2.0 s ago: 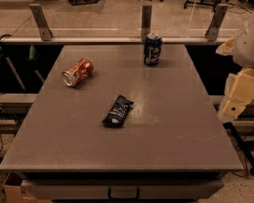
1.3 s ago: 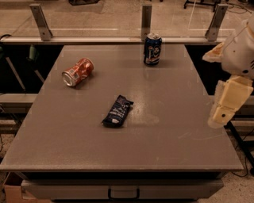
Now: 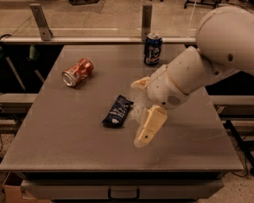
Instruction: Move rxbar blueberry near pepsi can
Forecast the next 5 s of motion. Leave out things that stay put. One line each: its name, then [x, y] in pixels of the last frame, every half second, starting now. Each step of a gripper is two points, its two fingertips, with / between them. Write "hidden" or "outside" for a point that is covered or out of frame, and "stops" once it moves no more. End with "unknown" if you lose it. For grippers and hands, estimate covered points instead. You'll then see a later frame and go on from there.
dark blue rxbar snack bar: [118, 111] [118, 111] [118, 111] [120, 115] [122, 112] [125, 102] stops
robot gripper with yellow fingers: [132, 85]/[138, 145] [124, 89]/[124, 143] [117, 92]/[111, 137] [113, 98]/[108, 122] [115, 97]/[114, 105] [126, 86]/[126, 89] [125, 84]/[125, 88] [125, 81]/[123, 90] [125, 75]/[118, 99] [130, 69]/[119, 110] [130, 72]/[117, 120]

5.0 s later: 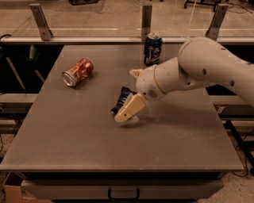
dark blue rxbar snack bar: [125, 102] [125, 102] [125, 100] [137, 84] [152, 58] [154, 56] [161, 49] [164, 46] [164, 46] [160, 45] [157, 44]
blue pepsi can: [152, 49] [152, 49] [152, 49] [152, 49] [152, 49] [152, 49] [152, 49] [149, 45] [140, 41] stops
robot gripper with yellow fingers: [130, 72]/[117, 120] [124, 82]/[114, 113] [121, 85]/[114, 106] [128, 77]/[126, 85] [141, 52]/[141, 56] [143, 50]/[143, 54] [151, 44]/[151, 48] [155, 41]/[155, 45] [158, 41]/[158, 45] [155, 40]/[155, 45] [152, 40]/[152, 44]

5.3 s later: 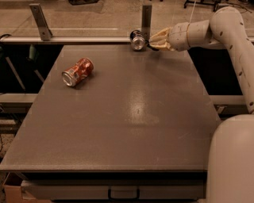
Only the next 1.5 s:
dark blue rxbar snack bar: [155, 44] [154, 47] [153, 50] [152, 52]
robot gripper with yellow fingers: [150, 40]/[150, 44] [154, 31]/[152, 51] [159, 22]/[155, 59] [162, 16]/[156, 64]

